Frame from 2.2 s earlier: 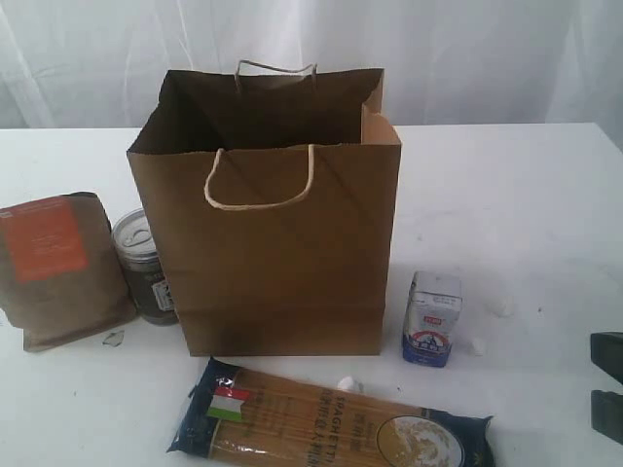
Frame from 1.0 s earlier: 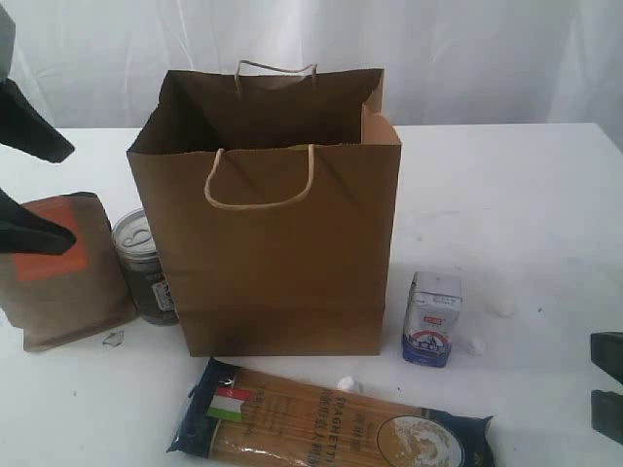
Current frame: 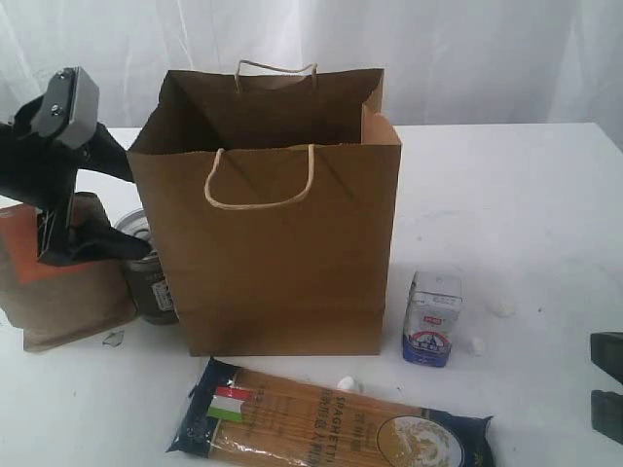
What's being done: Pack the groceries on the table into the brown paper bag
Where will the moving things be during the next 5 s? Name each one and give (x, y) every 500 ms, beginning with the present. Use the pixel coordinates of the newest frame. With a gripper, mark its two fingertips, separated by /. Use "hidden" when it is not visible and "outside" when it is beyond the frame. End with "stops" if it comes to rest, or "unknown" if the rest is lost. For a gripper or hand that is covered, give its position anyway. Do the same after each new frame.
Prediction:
dark jar with silver lid: (151, 266) (151, 266) (150, 263) (144, 244) (121, 179) (104, 80) (121, 30) (156, 47) (216, 66) (217, 91) (222, 117)
robot's left gripper: (143, 132)/(159, 205) (158, 157)/(174, 224) (159, 165)/(176, 230) (158, 167)/(173, 220) (123, 75)/(147, 142) outside outside outside outside outside/(259, 10) (224, 27)/(254, 68)

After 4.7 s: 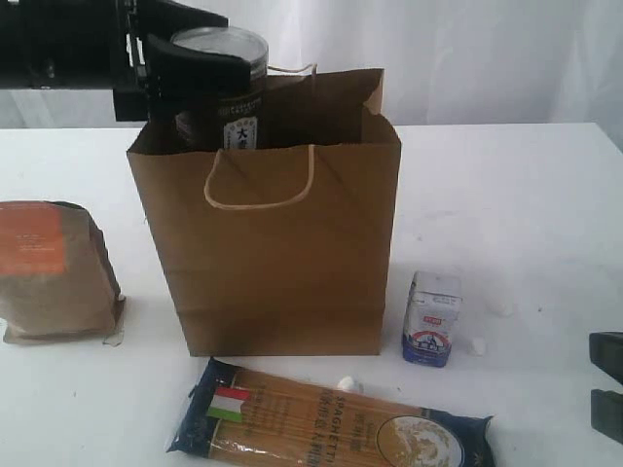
dark jar with silver lid: (221, 103) (222, 126) (222, 126) hidden hidden hidden hidden hidden hidden hidden hidden
robot's left gripper: (224, 4)/(257, 41) (224, 28)/(254, 69) (224, 28)/(254, 69) (222, 24)/(258, 77) (222, 25)/(258, 77) outside outside outside (3, 142)/(24, 201) (9, 130)/(36, 187) (39, 150)/(69, 196)

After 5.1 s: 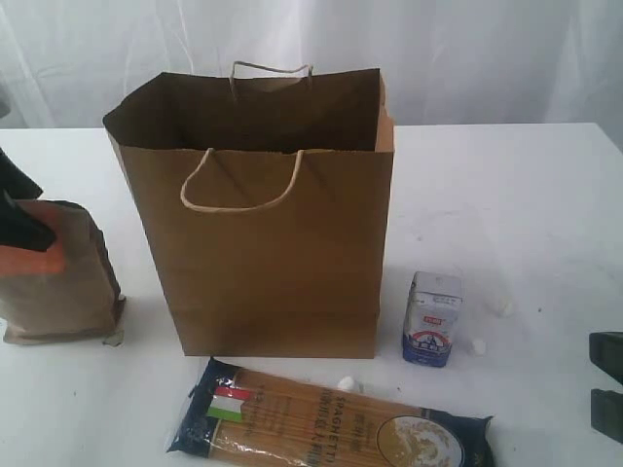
brown coffee pouch with orange label: (54, 272) (55, 275) (52, 259) (32, 129) hidden (185, 10) (182, 34) (195, 47) (219, 68) (243, 90) (236, 95)
robot's left gripper: (38, 149)/(70, 195) (45, 188)/(75, 227) (55, 225)/(75, 235) (6, 37)/(25, 35) outside outside outside outside outside (241, 27)/(247, 30) (238, 37)/(257, 46)

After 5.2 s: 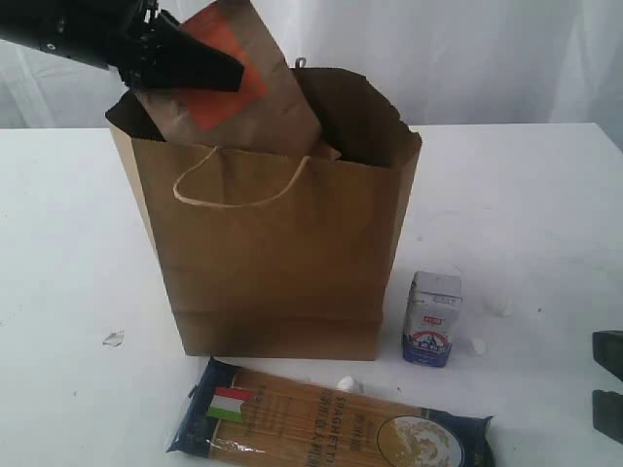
brown coffee pouch with orange label: (234, 97) (222, 103) stops
robot's left gripper: (241, 24)/(261, 30) outside outside outside outside outside outside outside outside outside outside
robot's right gripper: (598, 350)/(598, 350) (598, 350)/(598, 350) (598, 350)/(598, 350) (598, 350)/(598, 350) (596, 350)/(596, 350) (597, 340)/(597, 340) (557, 252)/(557, 252) (488, 295)/(498, 259) (443, 299)/(454, 237) (429, 320)/(438, 266) (435, 303)/(440, 264)

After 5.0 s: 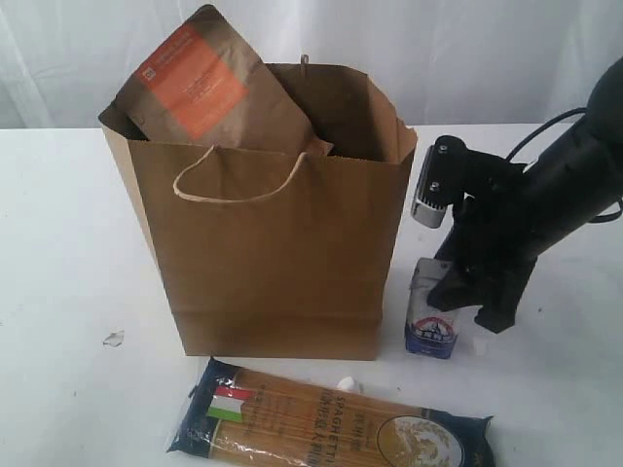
small white and blue carton: (435, 308) (467, 286) hidden (287, 41) (311, 78) (349, 128) (372, 134) stops
robot's right gripper: (435, 303)/(440, 264) (474, 267)/(500, 231) outside outside (326, 41)/(356, 30) (322, 47)/(356, 33) (321, 28)/(357, 17) outside outside (483, 319)/(485, 317) (389, 417)/(394, 380)

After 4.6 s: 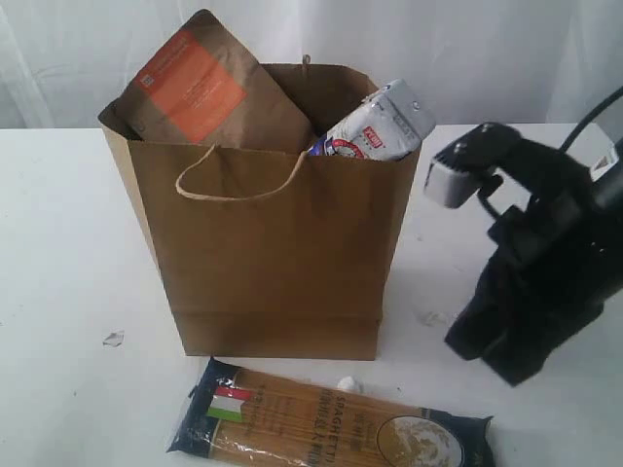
spaghetti packet: (333, 430) (333, 430) (333, 430) (333, 430) (333, 430) (333, 430) (333, 430) (333, 430) (335, 430) (279, 368) (153, 136)
robot's right gripper: (456, 344)/(458, 341) (374, 433)/(380, 381) outside/(334, 401) outside/(303, 397) outside/(305, 415) outside/(326, 398) outside/(322, 383) outside/(319, 390) (310, 456)/(320, 413) (265, 395)/(281, 353) (107, 156)/(155, 126)

